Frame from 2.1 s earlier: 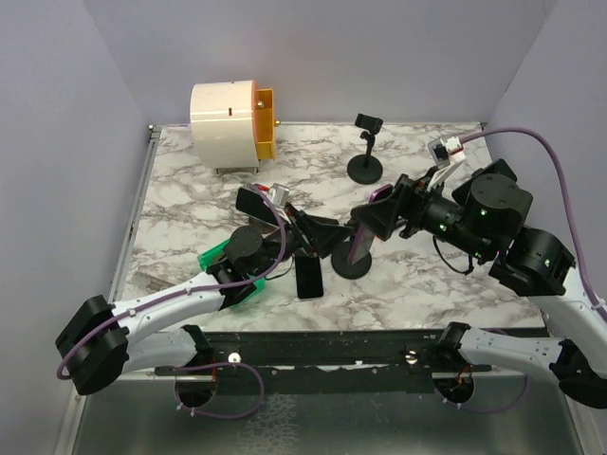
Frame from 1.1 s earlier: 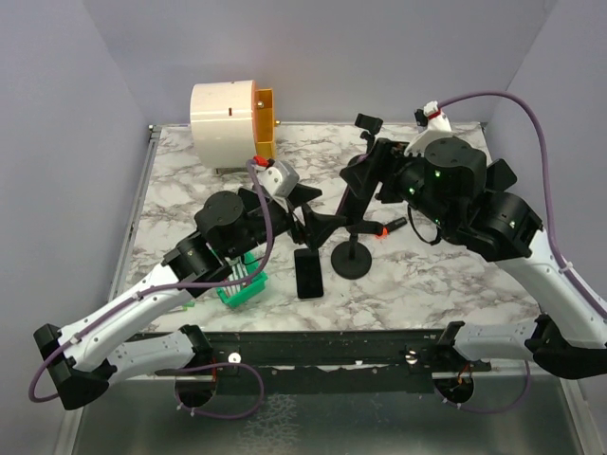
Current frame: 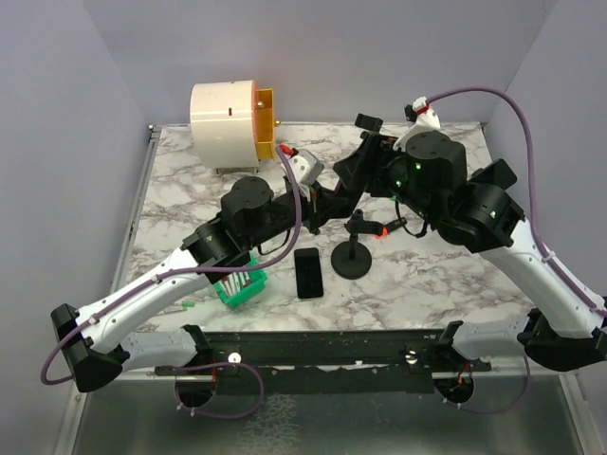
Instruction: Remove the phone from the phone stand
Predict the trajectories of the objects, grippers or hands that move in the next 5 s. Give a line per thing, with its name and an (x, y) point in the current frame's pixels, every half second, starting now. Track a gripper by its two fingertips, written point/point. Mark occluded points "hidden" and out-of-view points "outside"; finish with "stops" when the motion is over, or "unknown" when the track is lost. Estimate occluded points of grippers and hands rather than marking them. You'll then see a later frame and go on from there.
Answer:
phone in purple case: (354, 185) (349, 187) (316, 197) (301, 218) (298, 220) (296, 222) (290, 221) (278, 223) (273, 225) stops
black clamp stand with round base: (353, 246) (353, 246) (353, 246) (353, 246) (353, 246) (353, 241) (351, 210) (341, 170) (326, 157) (319, 156) (319, 153)
robot's left gripper: (345, 196)/(346, 197) (341, 200)/(341, 200) (304, 207)/(304, 207) (299, 233)/(299, 233) (297, 234)/(297, 234) (296, 235)/(296, 235) (289, 235)/(290, 236) (277, 237)/(277, 237) stops
robot's right gripper: (337, 165)/(366, 168) (333, 172)/(368, 171) (376, 212)/(401, 205) (374, 231)/(391, 229) (376, 228)/(387, 227) (381, 224)/(382, 224) (374, 183)/(375, 183) (350, 140)/(350, 140) (342, 125)/(343, 125) (336, 127)/(336, 127) (335, 122)/(337, 122)

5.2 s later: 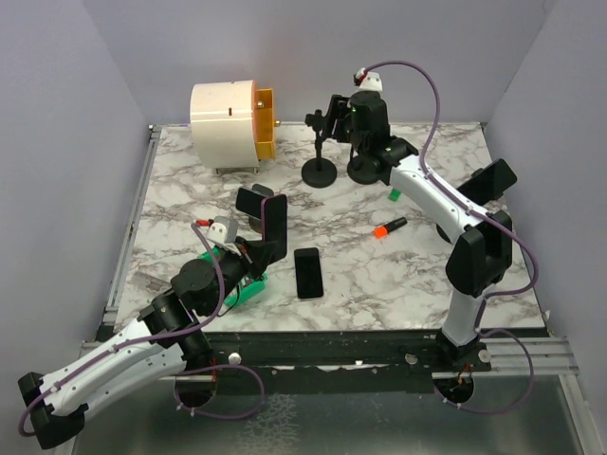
phone in purple case: (274, 227) (306, 243) (343, 261) (349, 258) (347, 259) (347, 262) (346, 264) stops
robot's left gripper: (275, 241)/(276, 241) (295, 251)/(295, 251) (342, 271)/(342, 271) (352, 266)/(353, 266) (349, 267)/(350, 267) (346, 270)/(351, 268) (336, 275)/(343, 272) (333, 266)/(343, 262) (297, 239)/(314, 240) (257, 231)/(276, 234) (255, 218)/(276, 223)
robot's right gripper: (324, 120)/(345, 122) (356, 126)/(387, 129) (387, 202)/(415, 202) (396, 213)/(425, 214) (400, 218)/(428, 219) (396, 221)/(424, 222) (394, 225)/(421, 226) (382, 237)/(409, 239) (360, 253)/(384, 253) (351, 265)/(371, 266) (342, 268)/(358, 268)

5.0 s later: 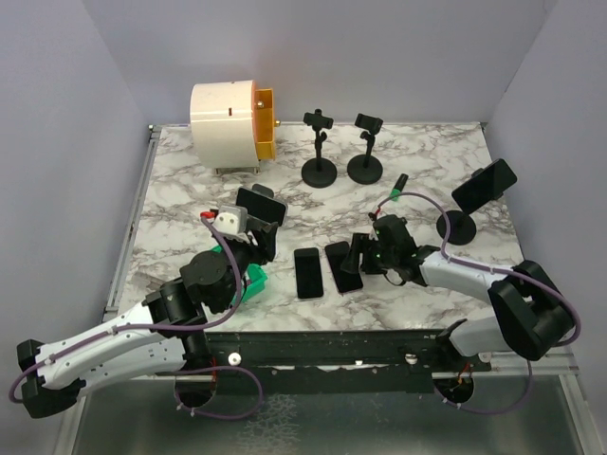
phone in purple case: (343, 266) (339, 268) (330, 268) stops
robot's left gripper: (255, 218)/(276, 223) (252, 221)/(273, 226) (249, 221)/(271, 225) stops
robot's right gripper: (342, 267)/(359, 268) (337, 273)/(352, 273) (328, 275)/(341, 274) (325, 275)/(340, 274) (327, 235)/(349, 231) (298, 219)/(319, 209) (281, 208)/(298, 201) (277, 209)/(290, 204) (277, 209)/(284, 207) (278, 209)/(280, 208) (279, 205)/(280, 204)

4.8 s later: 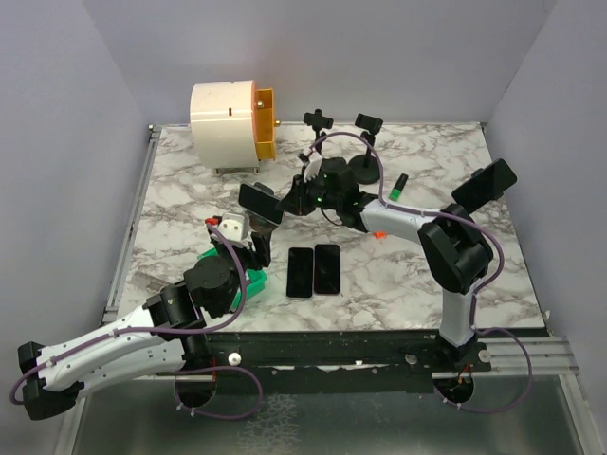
phone in clear case: (262, 204) (264, 197) (279, 191) (302, 194) (325, 197) (330, 203) (334, 209) (337, 213) (337, 218) (334, 234) (346, 265)
robot's left gripper: (247, 225)/(270, 230) (245, 224)/(268, 229) (229, 220)/(252, 223) (249, 216)/(269, 220) (305, 213)/(323, 227) (313, 200)/(327, 219) (329, 203)/(335, 221) (332, 210)/(334, 216) (335, 213)/(335, 215) (329, 224)/(330, 227) (346, 261)/(346, 264)
robot's right gripper: (278, 206)/(280, 205) (280, 201)/(282, 200) (300, 198)/(302, 196) (336, 216)/(338, 215) (353, 215)/(354, 213) (364, 219)/(363, 217) (368, 228)/(366, 226) (368, 231)/(367, 228) (370, 240)/(363, 224) (375, 248)/(377, 212) (361, 276)/(359, 244)

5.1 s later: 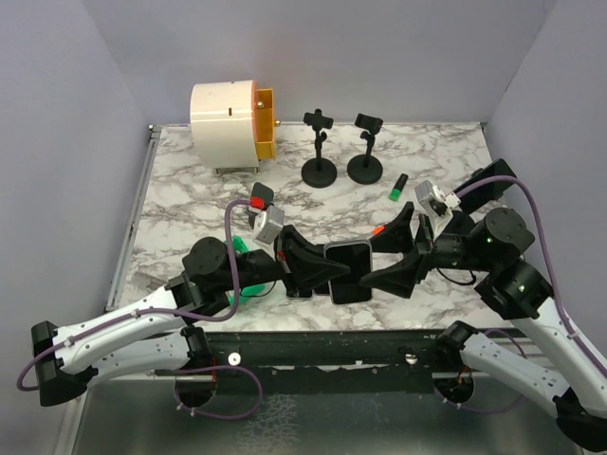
phone in clear case: (349, 272) (349, 272) (349, 271) (347, 259) (346, 252) (352, 261) (357, 264) (355, 266) stops
robot's left gripper: (349, 263)/(349, 266) (349, 263)/(350, 266) (349, 263)/(350, 266) (338, 243)/(343, 272) (283, 219)/(308, 244) (277, 208)/(312, 226) (275, 210)/(311, 229) stops
robot's right gripper: (360, 278)/(358, 248) (357, 277)/(354, 260) (357, 273)/(357, 267) (356, 267)/(356, 264) (343, 241)/(345, 240) (356, 260)/(359, 260) (360, 263)/(362, 263) (356, 265)/(358, 265) (355, 265)/(357, 266) (355, 267)/(361, 269) (360, 269)/(370, 272)

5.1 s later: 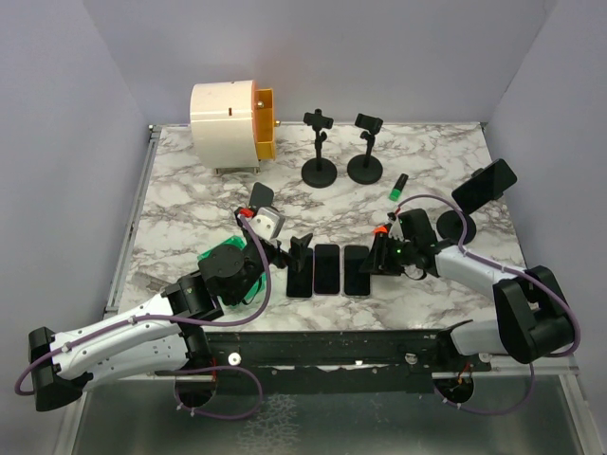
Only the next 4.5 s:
phone in purple case: (327, 269) (325, 269) (322, 269) (314, 269) (307, 268) stops
black phone: (300, 272) (298, 272) (296, 272) (287, 272) (280, 272) stops
phone in clear case: (357, 270) (354, 270) (350, 270) (342, 270) (334, 269) stops
robot's left gripper: (276, 214)/(311, 233) (278, 214)/(312, 234) (278, 214)/(313, 234) (278, 215)/(313, 235) (279, 215)/(313, 235) (267, 212)/(303, 229) (250, 210)/(289, 220) stops
robot's right gripper: (361, 269)/(371, 272) (360, 269)/(370, 271) (355, 269)/(366, 271) (345, 270)/(355, 271) (335, 269)/(346, 269) (336, 219)/(348, 217) (290, 217)/(299, 214) (266, 204)/(277, 202) (265, 200)/(268, 200) (275, 197)/(275, 197)

